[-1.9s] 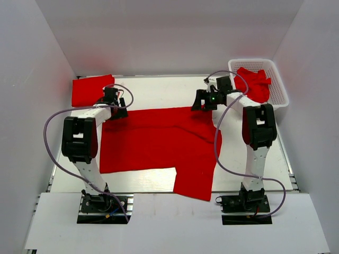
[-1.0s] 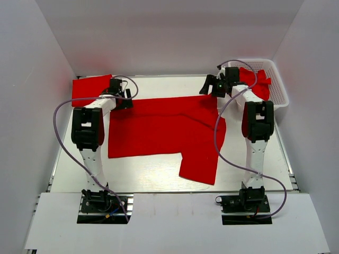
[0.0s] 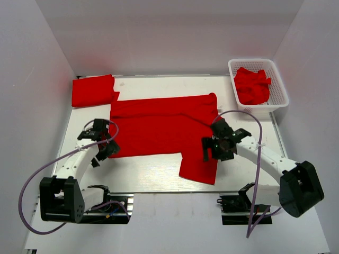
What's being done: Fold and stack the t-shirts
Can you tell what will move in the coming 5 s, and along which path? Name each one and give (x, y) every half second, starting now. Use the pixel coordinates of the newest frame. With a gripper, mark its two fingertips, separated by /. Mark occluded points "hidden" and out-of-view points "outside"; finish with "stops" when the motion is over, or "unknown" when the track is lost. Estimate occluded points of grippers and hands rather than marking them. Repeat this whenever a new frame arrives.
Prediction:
red t-shirt: (170, 132) (170, 132) (170, 132) (170, 132) (170, 132) (170, 132) (169, 128) (168, 125) (167, 122) (167, 119) (166, 117)
robot's left gripper: (99, 164)/(114, 154) (102, 164)/(115, 152) (106, 159)/(114, 152) (111, 154)/(111, 154) (111, 154)/(111, 154) (110, 155)/(110, 155) (110, 146)/(110, 146) (113, 139)/(113, 139) (112, 131)/(112, 131) (109, 123)/(109, 123) (109, 122)/(109, 122)
robot's right gripper: (204, 160)/(220, 159) (202, 175)/(219, 175) (202, 174)/(219, 174) (202, 175)/(219, 174) (201, 179)/(216, 177) (207, 180)/(207, 180) (201, 162)/(201, 162) (201, 139)/(201, 139) (205, 121)/(205, 121) (208, 106)/(208, 106) (208, 99)/(208, 99)

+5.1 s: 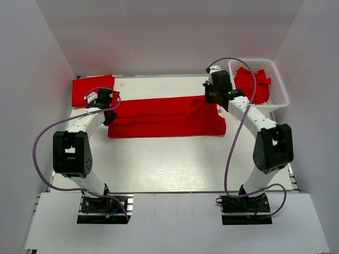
red t-shirt: (166, 116) (166, 116) (166, 116) (166, 116) (166, 116) (166, 116) (166, 116) (166, 116) (166, 116) (166, 116) (169, 123)
robot's left gripper: (110, 121)/(110, 121) (106, 121)/(118, 111) (107, 115)/(121, 107) (109, 122)/(124, 114) (112, 124)/(126, 116) (112, 124)/(126, 116) (112, 124)/(126, 116) (112, 124)/(126, 116) (115, 114)/(129, 107) (125, 111)/(138, 107) (131, 136)/(145, 132)
robot's right gripper: (207, 98)/(207, 98) (205, 93)/(216, 92) (193, 92)/(206, 90) (185, 99)/(195, 97) (187, 99)/(188, 99) (187, 101)/(190, 101) (187, 99)/(187, 99) (184, 96)/(184, 96) (177, 93)/(191, 92) (191, 107)/(205, 109) (190, 105)/(203, 108)

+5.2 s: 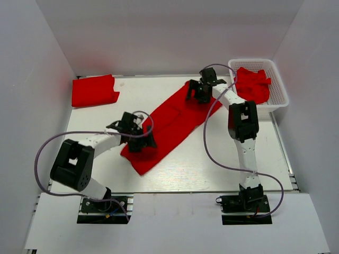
red t-shirt: (169, 126) (175, 135) (176, 135) (176, 135) (177, 133) (179, 127) (181, 123) stops
robot's left gripper: (143, 151)/(157, 148) (184, 165)/(199, 166) (159, 135)/(177, 135) (117, 144)/(133, 136) (115, 142)/(130, 135) (115, 143)/(131, 136) (123, 140)/(138, 135) (148, 162)/(164, 163) (150, 162)/(166, 164) (157, 161)/(166, 162) (165, 163)/(165, 163)
robot's right gripper: (185, 100)/(198, 103) (173, 94)/(183, 96) (177, 89)/(190, 89) (176, 113)/(191, 113) (173, 114)/(187, 115) (175, 104)/(189, 104) (185, 106)/(201, 105) (201, 153)/(217, 155) (199, 159)/(215, 161) (204, 164)/(208, 165) (205, 162)/(205, 162)

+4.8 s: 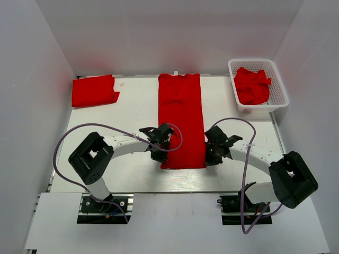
red t-shirt: (181, 123) (181, 121) (181, 113) (181, 107) (181, 105) (180, 104) stops
robot's left gripper: (165, 162)/(165, 162) (167, 158)/(167, 158) (166, 140)/(166, 140) (167, 118)/(167, 118) (163, 113)/(163, 113) (163, 109)/(163, 109) (161, 107)/(161, 107) (150, 106)/(163, 103) (135, 122)/(150, 119) (129, 141)/(144, 137) (128, 141)/(144, 137)
robot's right gripper: (205, 164)/(205, 164) (205, 159)/(205, 159) (202, 136)/(202, 136) (202, 114)/(202, 114) (203, 108)/(203, 108) (202, 105)/(202, 105) (200, 103)/(200, 103) (192, 102)/(206, 101) (170, 115)/(182, 112) (163, 116)/(175, 113) (161, 110)/(173, 107)

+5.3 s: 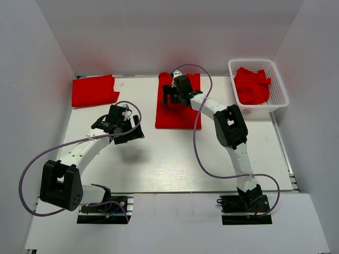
red t-shirt: (179, 102) (179, 102) (179, 102) (178, 101) (178, 101) (178, 101) (178, 101) (178, 101) (178, 105) (177, 116) (178, 119)
robot's left gripper: (128, 141)/(143, 136) (127, 140)/(143, 136) (128, 140)/(143, 137) (128, 140)/(144, 137) (128, 140)/(144, 137) (137, 125)/(152, 123) (143, 122)/(158, 121) (149, 121)/(159, 121) (158, 127)/(158, 127) (156, 135)/(156, 135) (158, 121)/(158, 121)
robot's right gripper: (163, 101)/(176, 98) (168, 98)/(181, 93) (163, 111)/(175, 106) (162, 110)/(174, 107) (164, 94)/(178, 91) (188, 102)/(204, 103) (196, 121)/(211, 123) (196, 124)/(209, 126) (197, 131)/(197, 131) (203, 136)/(203, 136) (206, 121)/(206, 121)

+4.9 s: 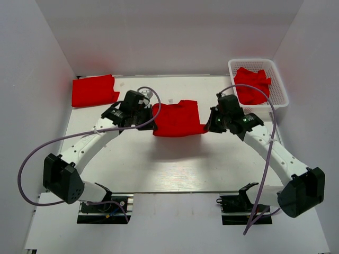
red t-shirt: (177, 120) (178, 118) (176, 114) (175, 112) (174, 111) stops
robot's left gripper: (157, 128)/(157, 128) (155, 112)/(155, 112) (152, 102)/(152, 102) (152, 101)/(152, 101) (149, 98)/(156, 96) (138, 94)/(153, 90) (126, 126)/(142, 123) (123, 133)/(140, 129) (129, 120)/(145, 117) (140, 114)/(154, 113) (145, 111)/(159, 110)
robot's right gripper: (205, 128)/(205, 128) (204, 110)/(204, 110) (200, 100)/(200, 100) (197, 97)/(197, 97) (195, 96)/(197, 96) (192, 92)/(206, 95) (170, 113)/(182, 110) (162, 100)/(174, 98) (172, 92)/(185, 93) (210, 93)/(226, 98) (212, 111)/(229, 116)

